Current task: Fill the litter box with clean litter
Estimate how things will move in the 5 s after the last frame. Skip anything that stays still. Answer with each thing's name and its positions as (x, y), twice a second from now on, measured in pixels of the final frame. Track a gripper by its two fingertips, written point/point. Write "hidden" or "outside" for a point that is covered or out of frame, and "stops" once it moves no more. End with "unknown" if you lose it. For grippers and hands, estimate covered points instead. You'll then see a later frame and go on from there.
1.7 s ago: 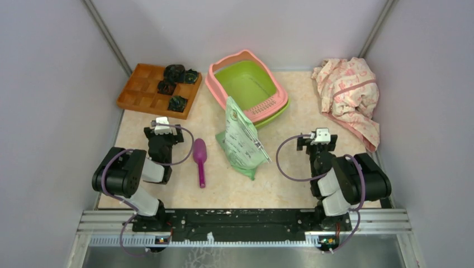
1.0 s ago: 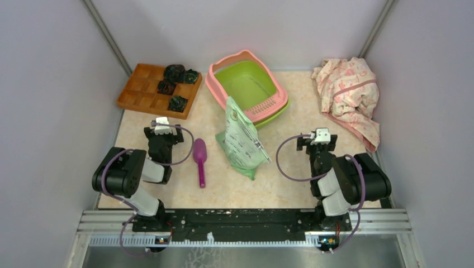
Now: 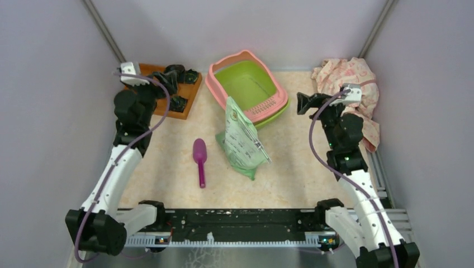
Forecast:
robot's left gripper: (154, 75)/(174, 71) (177, 69)/(199, 67) (191, 97)/(212, 96) (186, 107)/(205, 101) (190, 114)/(209, 109) (191, 112)/(209, 107) (191, 112)/(209, 107) (192, 112)/(210, 108) (193, 114)/(211, 109) stops
robot's right gripper: (300, 92)/(322, 94) (260, 109)/(281, 104) (251, 134)/(271, 122) (254, 138)/(271, 127) (255, 143)/(271, 132) (254, 144)/(267, 135) (252, 147)/(264, 136) (253, 146)/(264, 136) (258, 144)/(262, 141) (259, 141)/(263, 138) (271, 126)/(275, 124)

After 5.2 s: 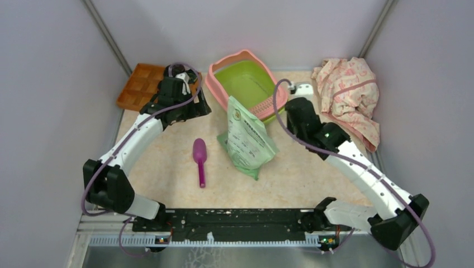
green litter bag: (247, 140) (247, 140) (247, 140) (247, 140) (245, 141) (242, 142) (240, 143) (237, 143) (230, 138) (225, 136) (220, 135)
robot's left gripper: (192, 115)/(210, 110) (192, 115)/(210, 111) (193, 116)/(211, 112) (194, 116)/(211, 112) (194, 116)/(212, 113) (206, 113)/(223, 111) (214, 115)/(230, 112) (230, 125)/(230, 125) (223, 116)/(223, 116) (221, 116)/(221, 116) (209, 113)/(209, 113)
robot's right gripper: (291, 120)/(296, 120) (290, 143)/(305, 144) (265, 112)/(280, 110) (250, 119)/(261, 117) (248, 122)/(251, 121) (240, 123)/(240, 123) (229, 131)/(230, 131) (222, 138)/(223, 138) (220, 128)/(227, 121) (238, 139)/(244, 134) (230, 144)/(237, 137)

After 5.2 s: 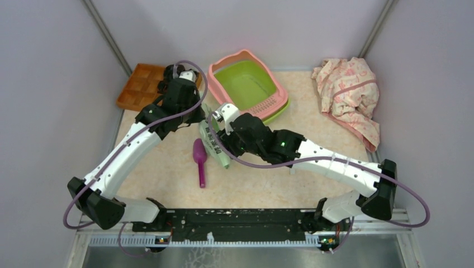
robot's left gripper: (203, 113)/(203, 113) (196, 111)/(197, 110) (196, 110)/(197, 110) (197, 110)/(197, 110) (197, 110)/(198, 110) (197, 110)/(198, 110) (197, 110)/(198, 110) (197, 110)/(198, 110) (186, 108)/(201, 104) (176, 106)/(194, 101) (176, 113)/(194, 107)
robot's right gripper: (222, 146)/(230, 138) (211, 147)/(217, 140) (210, 150)/(215, 143) (209, 148)/(215, 141) (209, 143)/(215, 137) (209, 143)/(215, 137) (209, 144)/(214, 139) (211, 144)/(214, 141) (215, 132)/(215, 132) (214, 115)/(215, 115) (217, 112)/(224, 106)

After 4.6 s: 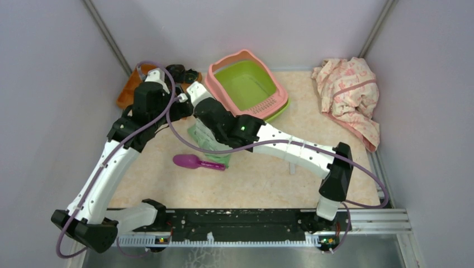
green litter bag: (212, 133) (215, 129) (215, 129) (215, 129) (216, 129) (214, 126) (211, 126) (202, 133) (201, 133) (205, 124) (206, 122)
robot's left gripper: (175, 109)/(193, 104) (177, 113)/(194, 108) (179, 114)/(196, 109) (180, 114)/(197, 109) (179, 114)/(197, 109) (175, 113)/(193, 108) (170, 112)/(188, 106) stops
robot's right gripper: (213, 111)/(213, 110) (224, 107)/(232, 102) (224, 125)/(230, 119) (222, 128)/(229, 122) (219, 129)/(224, 125) (212, 123)/(212, 123) (207, 111)/(207, 111) (192, 162)/(192, 162) (200, 151)/(204, 144) (215, 117)/(216, 116) (216, 104)/(216, 104)

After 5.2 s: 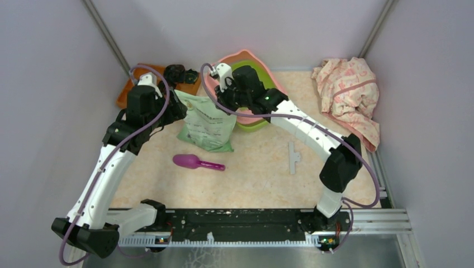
green litter bag: (206, 122) (206, 122) (206, 122) (206, 125) (205, 128) (205, 130) (205, 132) (206, 133) (207, 133) (208, 131) (210, 127)
robot's right gripper: (217, 106)/(217, 106) (218, 107)/(218, 107) (220, 107)/(220, 106) (211, 117)/(212, 116) (203, 128)/(212, 115) (196, 139)/(206, 122) (197, 149)/(207, 134) (203, 151)/(215, 138) (207, 146)/(220, 136) (213, 145)/(228, 134) (213, 158)/(224, 140)

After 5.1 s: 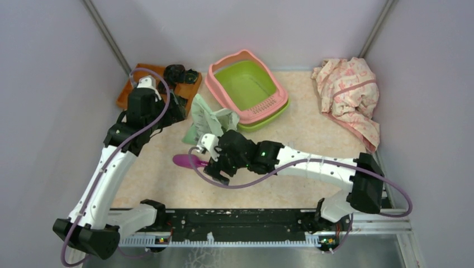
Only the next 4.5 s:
purple scoop: (196, 162) (196, 162) (196, 162) (199, 164) (207, 148) (218, 119) (220, 120) (220, 125) (218, 129) (214, 133)
robot's left gripper: (163, 117)/(183, 110) (150, 118)/(170, 108) (154, 123)/(174, 114) (157, 123)/(175, 114) (160, 121)/(179, 113) (179, 111)/(193, 112) (191, 116)/(200, 125) (193, 112)/(198, 123) (196, 111)/(200, 118) (199, 112)/(199, 112)
robot's right gripper: (214, 176)/(221, 157) (204, 178)/(209, 161) (203, 173)/(208, 159) (207, 169)/(209, 165) (217, 167)/(218, 165) (234, 128)/(235, 126) (232, 133)/(231, 133) (233, 138)/(232, 139) (231, 142)/(230, 143) (225, 146)/(224, 146)

